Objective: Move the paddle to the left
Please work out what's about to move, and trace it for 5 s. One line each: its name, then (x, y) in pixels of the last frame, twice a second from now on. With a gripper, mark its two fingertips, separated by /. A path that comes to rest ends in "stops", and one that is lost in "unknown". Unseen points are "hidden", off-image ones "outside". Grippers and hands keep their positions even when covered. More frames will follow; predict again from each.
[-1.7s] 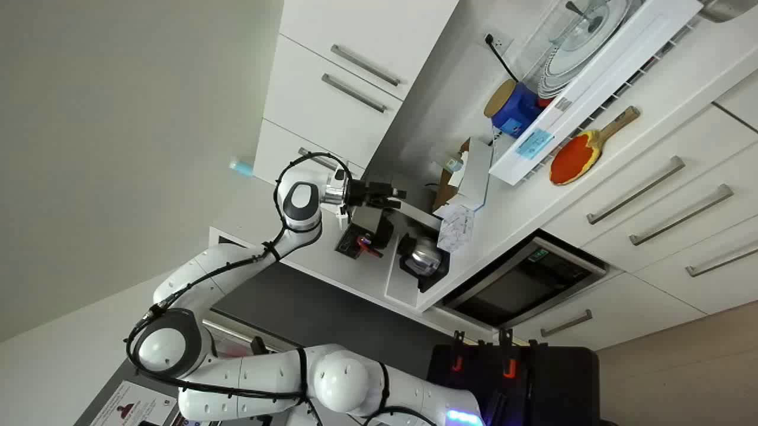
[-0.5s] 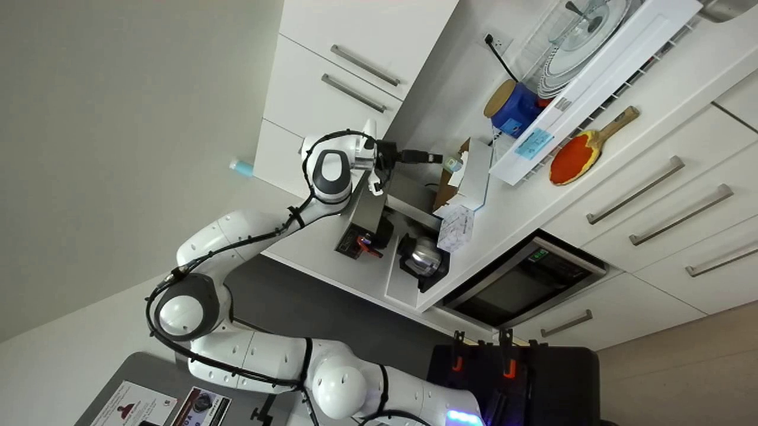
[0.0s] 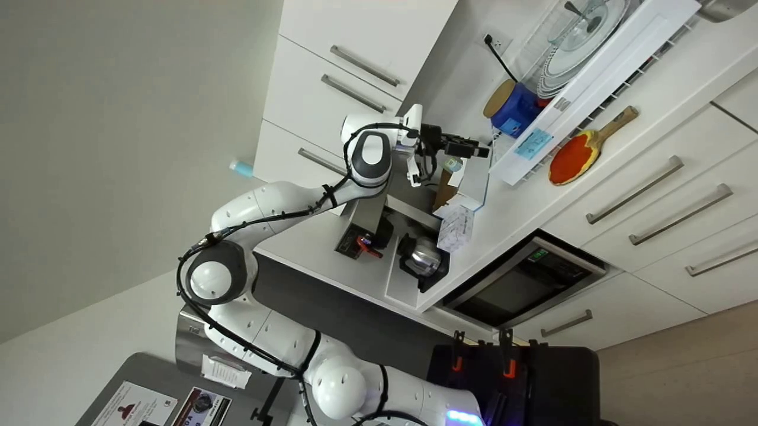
gripper: (487, 151)/(477, 145) (488, 153)/(479, 143) (512, 149)/(507, 128) (546, 142)/(548, 115) (568, 136)/(571, 110) (580, 140)/(578, 117) (583, 140)/(580, 118) (593, 140)/(590, 118) (608, 140)/(605, 118) (615, 138)/(612, 122) (615, 132)/(613, 125)

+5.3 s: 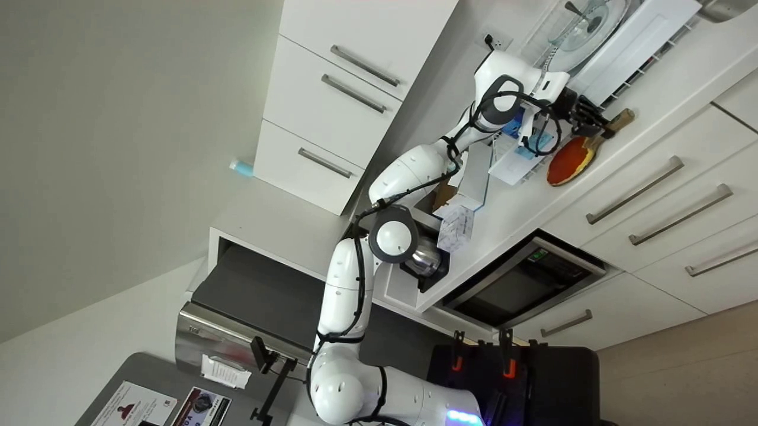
red table tennis paddle: (584, 151) (581, 147) (575, 145) (570, 146) (561, 155) (554, 162) (549, 165) (543, 171) (537, 174) stops
gripper: (612, 134)/(611, 127) (606, 128)/(604, 122) (598, 125)/(596, 119) (591, 127)/(589, 120) (582, 135)/(579, 129) (573, 142)/(570, 137) (568, 146)/(565, 141) (562, 152)/(560, 147) (553, 156)/(551, 152) (551, 157)/(549, 153) (547, 157)/(546, 152)

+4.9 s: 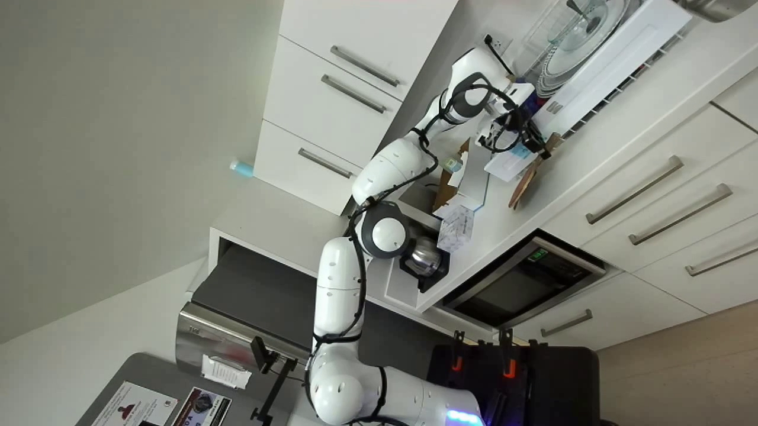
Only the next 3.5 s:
red table tennis paddle: (532, 173) (530, 173) (528, 175) (517, 185) (499, 206) (486, 221) stops
gripper: (548, 157)/(547, 152) (544, 158)/(545, 153) (545, 159)/(546, 153) (533, 171)/(533, 165) (513, 193)/(512, 188) (500, 210)/(499, 205) (497, 214)/(495, 206) (488, 219)/(485, 206)

